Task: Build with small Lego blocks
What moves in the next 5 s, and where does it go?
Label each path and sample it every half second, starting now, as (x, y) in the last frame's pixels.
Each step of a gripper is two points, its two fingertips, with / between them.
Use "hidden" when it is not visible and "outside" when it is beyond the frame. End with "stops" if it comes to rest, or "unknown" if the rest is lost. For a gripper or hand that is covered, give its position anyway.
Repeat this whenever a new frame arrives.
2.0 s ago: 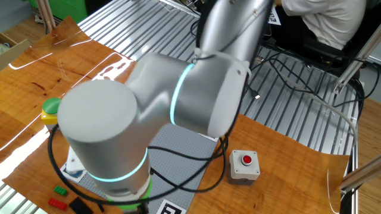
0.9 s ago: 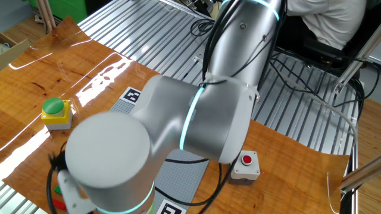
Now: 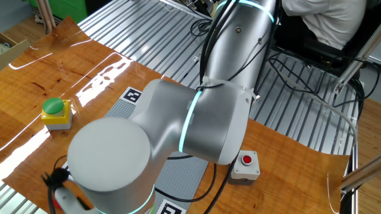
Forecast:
pink Lego brick: hidden hidden hidden hidden hidden hidden hidden (135, 212) (131, 204) (130, 198) (127, 195)
gripper: outside outside outside outside outside outside outside (143, 211)/(139, 209) (138, 201)/(134, 199) (136, 196)/(132, 194) (132, 194)/(128, 192)

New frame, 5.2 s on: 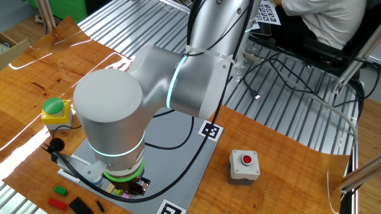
gripper: (132, 193)/(128, 191) (131, 193)/(127, 191) (130, 193)/(126, 191) (130, 193)/(126, 191) (131, 194)/(125, 191) (134, 195)/(122, 189) (136, 194)/(119, 184) (133, 193)/(121, 187) (125, 188)/(125, 188) stops

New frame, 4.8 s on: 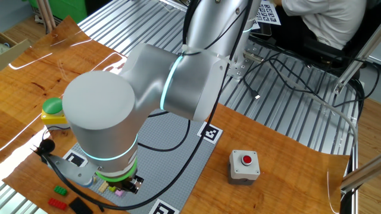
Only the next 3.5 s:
gripper: (123, 187)/(123, 187) (123, 189)/(123, 189) (122, 189)/(122, 189) (124, 188)/(124, 188) (123, 187)/(123, 187) (120, 180)/(120, 180) (120, 174)/(120, 174) (118, 176)/(118, 176)

